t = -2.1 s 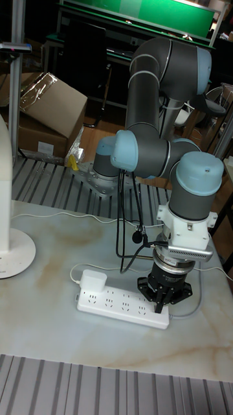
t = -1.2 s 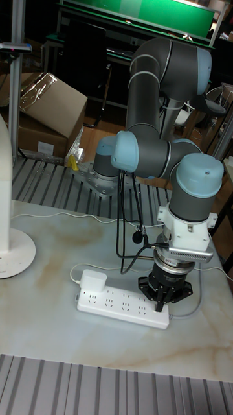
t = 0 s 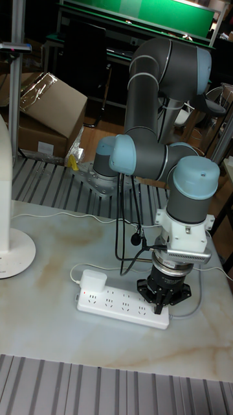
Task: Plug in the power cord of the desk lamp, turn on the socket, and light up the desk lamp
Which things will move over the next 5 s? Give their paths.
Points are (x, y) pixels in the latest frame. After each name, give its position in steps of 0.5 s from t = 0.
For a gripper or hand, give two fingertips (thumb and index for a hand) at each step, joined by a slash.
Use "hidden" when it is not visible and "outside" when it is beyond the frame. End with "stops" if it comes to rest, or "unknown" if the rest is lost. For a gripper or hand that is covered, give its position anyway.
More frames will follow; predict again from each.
black robot gripper: (156, 313)/(159, 314) (156, 313)/(159, 314) (155, 310)/(158, 310) (154, 303)/(157, 304) (150, 303)/(164, 307) (146, 303)/(170, 310) (143, 302)/(170, 310) (139, 299)/(164, 307) (135, 298)/(159, 305) (133, 302)/(157, 308) (131, 305)/(155, 311)

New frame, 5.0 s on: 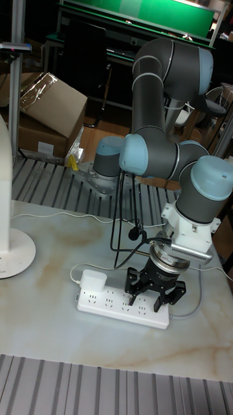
black robot gripper: (131, 305)/(155, 311) (130, 305)/(155, 312) (130, 306)/(154, 312) (129, 307)/(154, 313) (133, 303)/(152, 307) (137, 297)/(149, 300) (141, 292)/(146, 294) (144, 292)/(147, 292) (148, 294)/(151, 294) (154, 303)/(156, 304) (157, 309)/(160, 310)

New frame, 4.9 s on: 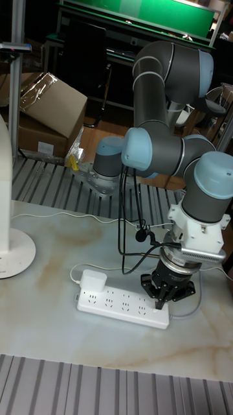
black robot gripper: (157, 309)/(160, 310) (156, 310)/(159, 311) (154, 311)/(157, 312) (154, 312)/(157, 313) (155, 313)/(158, 314) (156, 314)/(159, 315) (156, 314)/(159, 315) (155, 313)/(158, 314) stops

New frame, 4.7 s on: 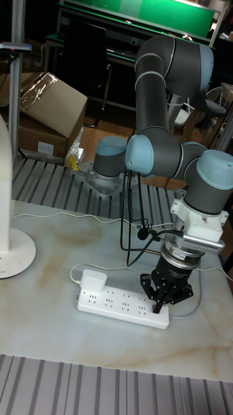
black robot gripper: (154, 312)/(157, 313) (154, 314)/(157, 315) (154, 314)/(157, 315) (156, 311)/(159, 312) (157, 309)/(161, 310) (160, 311)/(163, 312) (160, 313)/(164, 314) (160, 314)/(163, 315) (159, 313)/(163, 314) (158, 312)/(162, 313) (157, 311)/(160, 312)

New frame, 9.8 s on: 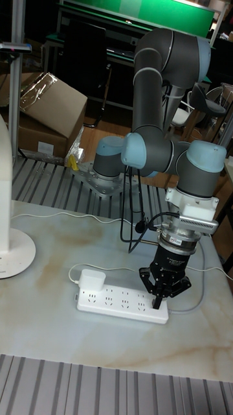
human hand: outside outside outside (213, 312)/(197, 302) (209, 312)/(194, 305) (205, 312)/(192, 308) (205, 312)/(192, 308) (205, 312)/(192, 308) (205, 312)/(192, 307) outside outside

